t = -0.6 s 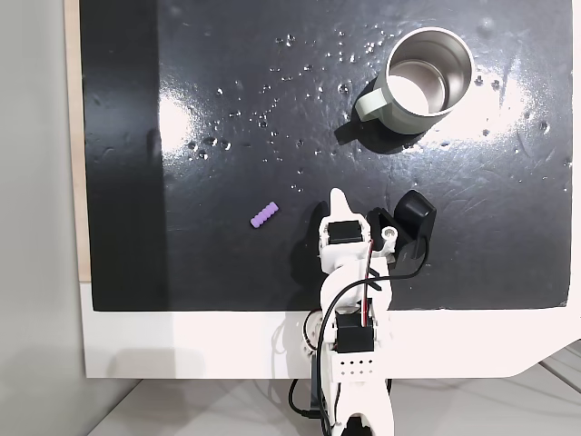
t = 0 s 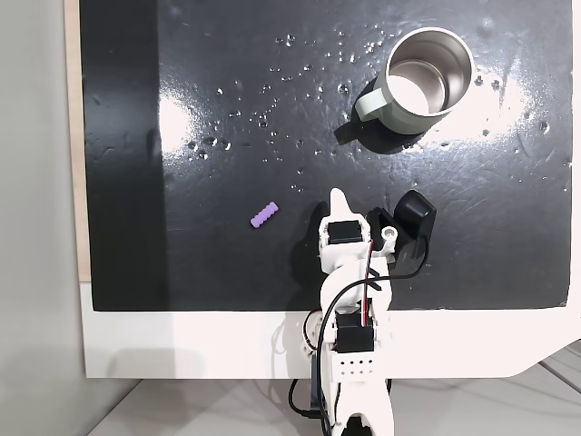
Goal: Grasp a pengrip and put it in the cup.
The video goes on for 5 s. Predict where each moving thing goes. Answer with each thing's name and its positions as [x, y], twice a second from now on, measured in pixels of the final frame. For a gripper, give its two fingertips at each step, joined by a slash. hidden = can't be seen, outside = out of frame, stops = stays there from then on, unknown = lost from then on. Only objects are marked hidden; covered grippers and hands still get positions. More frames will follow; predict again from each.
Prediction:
gripper: [342, 193]/[342, 193] [321, 204]/[321, 204] [308, 206]/[307, 206] [282, 200]/[266, 179] [267, 205]/[249, 184] [272, 219]/[254, 200] [274, 220]/[267, 213] [275, 220]/[275, 219] [315, 215]/[315, 214] [407, 162]/[407, 161] [437, 95]/[437, 94]

